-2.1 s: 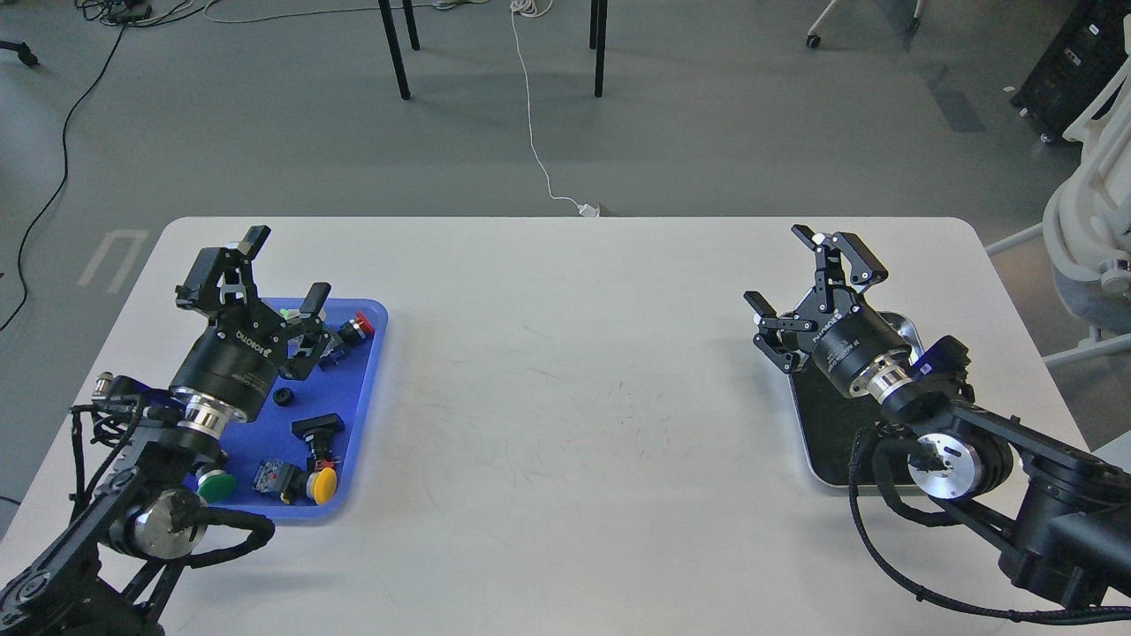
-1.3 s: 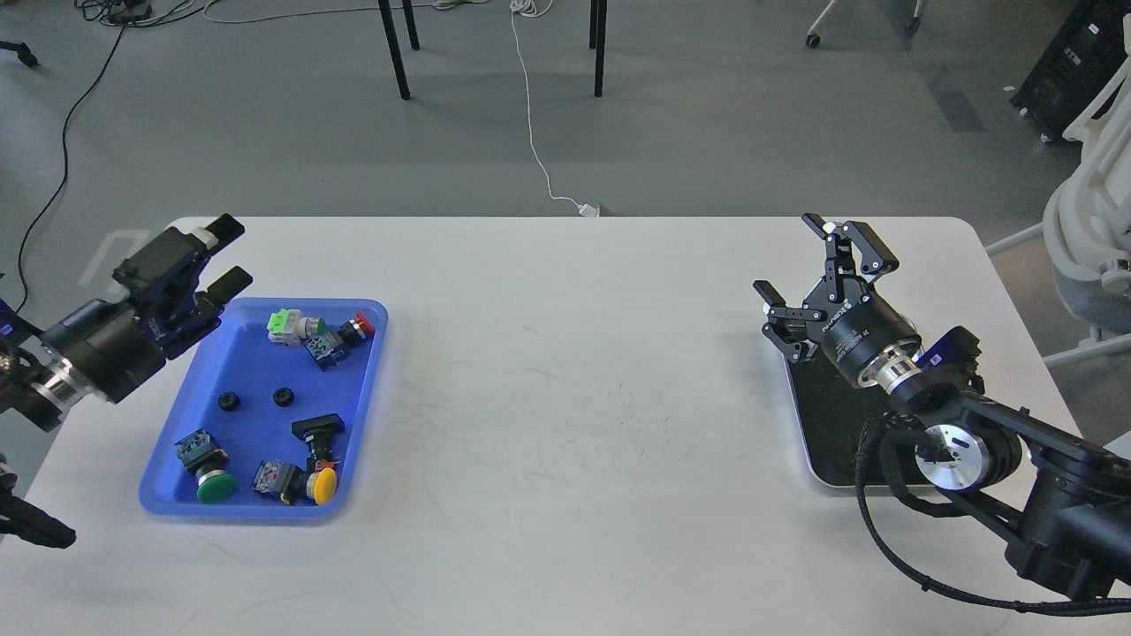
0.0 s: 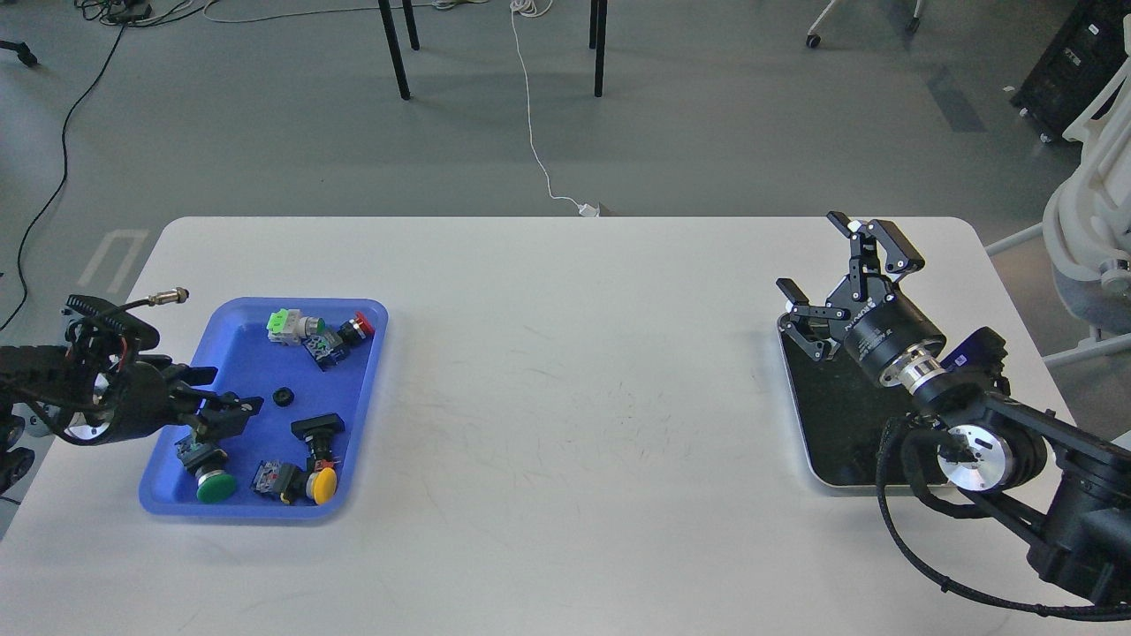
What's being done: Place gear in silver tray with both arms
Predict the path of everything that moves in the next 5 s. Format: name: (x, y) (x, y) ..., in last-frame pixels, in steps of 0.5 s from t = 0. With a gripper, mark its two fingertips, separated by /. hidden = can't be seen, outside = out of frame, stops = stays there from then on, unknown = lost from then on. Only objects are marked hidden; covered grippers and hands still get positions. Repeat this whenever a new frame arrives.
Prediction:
small black gear: (228, 401) (228, 401) (230, 397) (269, 361) (448, 320) (538, 380) (629, 441) (640, 464) stops
robot's left gripper: (259, 402)/(220, 379) (257, 405)/(219, 384) (241, 406)/(231, 401) (269, 337)/(260, 331) (493, 317)/(487, 307) (612, 406)/(607, 395) (668, 449)/(663, 437) (655, 458)/(651, 444) (651, 481)/(638, 442) (649, 411)/(614, 361) (449, 184)/(457, 235)
robot's right gripper: (831, 215)/(784, 276) (830, 219)/(782, 280) (830, 220)/(782, 280) (837, 213)/(787, 273) (842, 139)/(790, 207) (788, 14)/(754, 100) (777, 37)/(750, 121) (778, 42)/(751, 125) (782, 43)/(755, 125) (807, 51)/(779, 133) (758, 197)/(762, 257)

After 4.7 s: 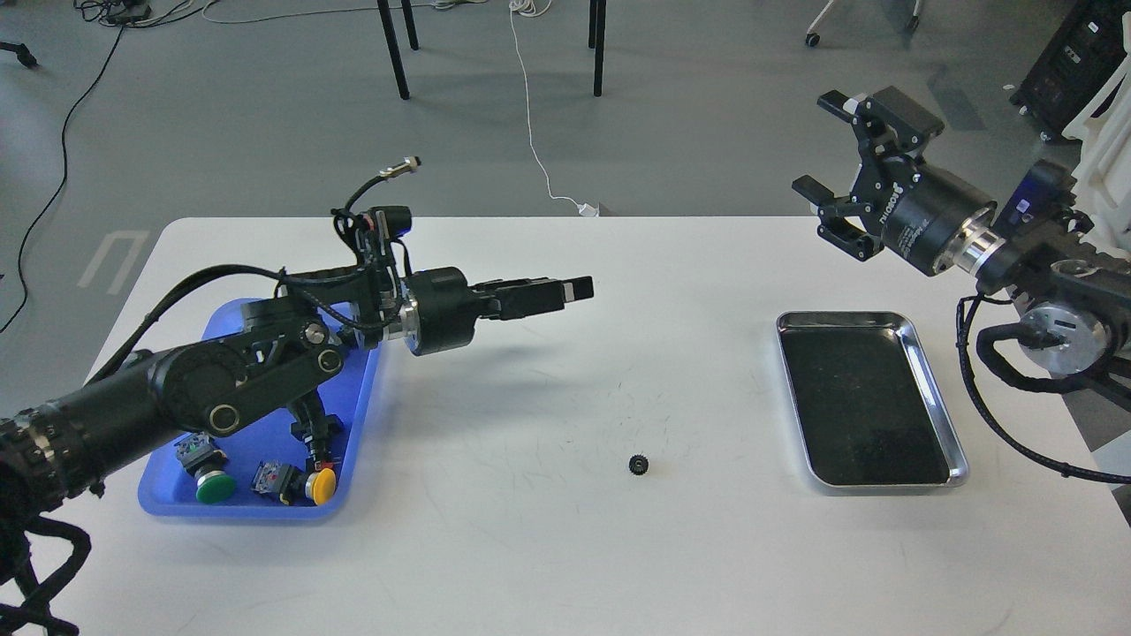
small black gear: (638, 465) (638, 465) (638, 465) hidden (638, 465) (638, 465) (639, 463) (646, 422) (762, 333) (837, 348) (852, 366)
robot's left gripper: (584, 277)/(546, 284) (319, 185)/(355, 242) (265, 186)/(317, 243) (264, 189)/(316, 245) (258, 193)/(310, 249) (258, 194)/(310, 250) (260, 195)/(311, 252) (261, 194)/(313, 250) (264, 188)/(317, 245) stops
robot's right gripper: (822, 104)/(797, 180) (701, 285)/(735, 304) (607, 439)/(637, 389) (601, 478)/(619, 427) (622, 482)/(635, 443) (629, 481)/(640, 447) (638, 478)/(644, 456) (634, 462)/(638, 450) (764, 339)/(770, 327) (847, 348)/(854, 338) (837, 374)/(847, 360)

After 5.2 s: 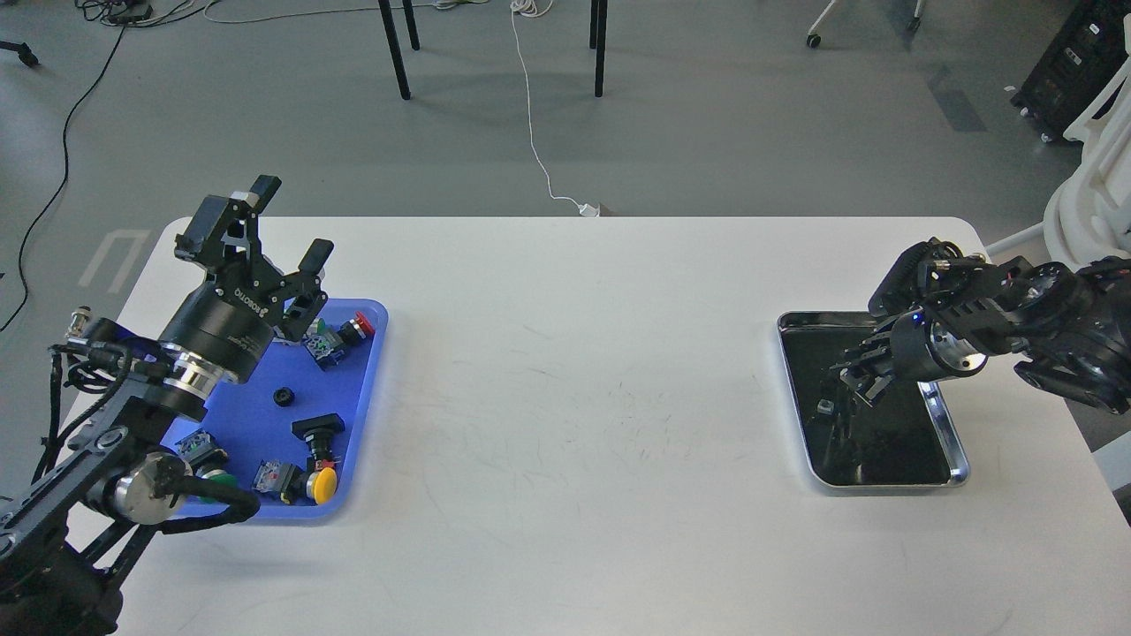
small black gear: (283, 396) (283, 396) (283, 396) (283, 396) hidden hidden (283, 396) (283, 396) (280, 389) (333, 329) (538, 340)
robot's left gripper: (271, 182)/(323, 240) (268, 182)/(322, 240) (284, 195)/(325, 251) (325, 344)/(276, 316) (318, 391)/(282, 357) (309, 397)/(275, 370) (302, 397)/(283, 382) (296, 398)/(281, 387) (287, 392)/(279, 386) (335, 317)/(326, 309) (556, 346)/(550, 335)
robot's right gripper: (837, 382)/(855, 356) (793, 341)/(837, 304) (760, 191)/(756, 248) (790, 228)/(760, 288) (793, 225)/(763, 285) (795, 227)/(765, 287) (793, 229)/(763, 288) (792, 228)/(762, 288) (795, 225)/(765, 285) (799, 222)/(768, 282) (793, 148)/(759, 213)

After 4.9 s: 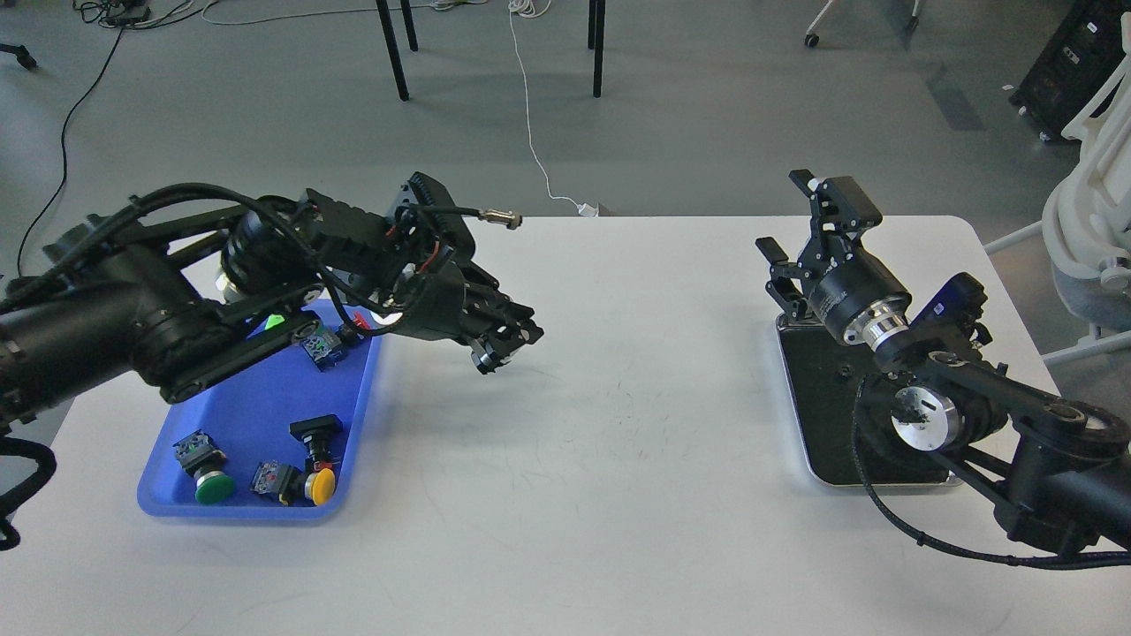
small black gear: (528, 330) (615, 420) (643, 440) (627, 450) stops
robot's left gripper: (542, 336)/(536, 324) (627, 422)/(623, 410) (654, 442)/(650, 429) (640, 467)/(627, 427) (655, 417)/(621, 369) (442, 196)/(446, 246) (255, 208)/(314, 262) (233, 204)/(299, 257) stops
robot's right gripper: (794, 166)/(761, 229) (756, 36)/(724, 112) (751, 57)/(721, 131) (754, 65)/(725, 138) (777, 76)/(748, 148) (781, 187)/(766, 249) (640, 344)/(683, 329) (623, 464)/(648, 411) (617, 468)/(630, 426) (616, 472)/(623, 446) (622, 465)/(625, 453)

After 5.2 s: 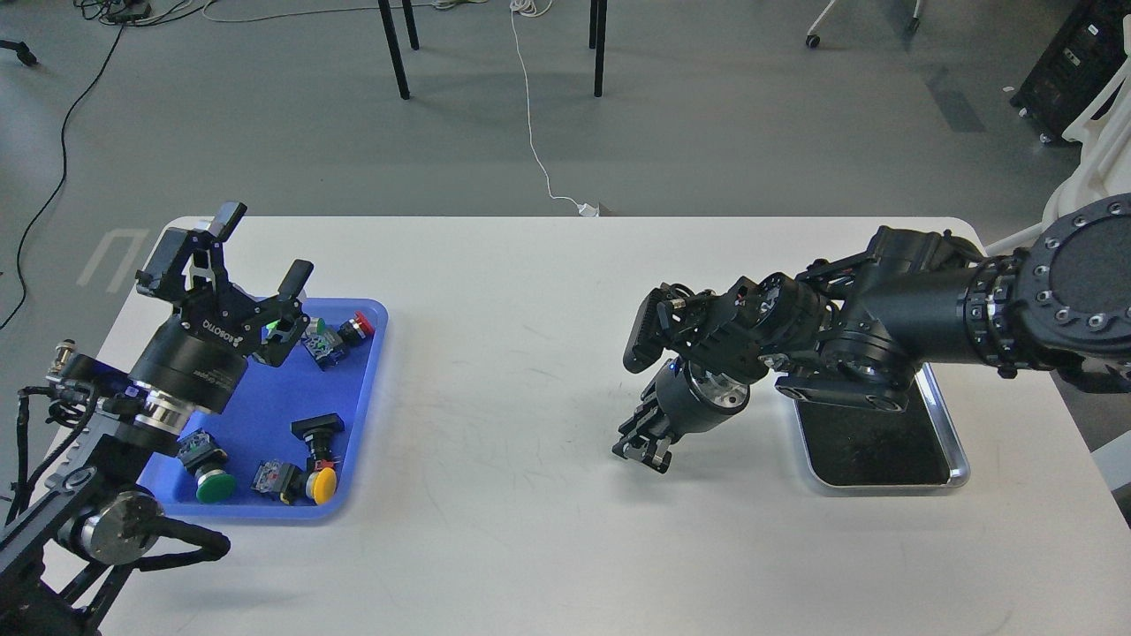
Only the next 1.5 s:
small black gear: (624, 443) (712, 411) (812, 425) (870, 435)
robot's right gripper: (626, 447)/(629, 435) (802, 369)/(808, 358) (864, 429)/(872, 418) (854, 450)/(888, 404)

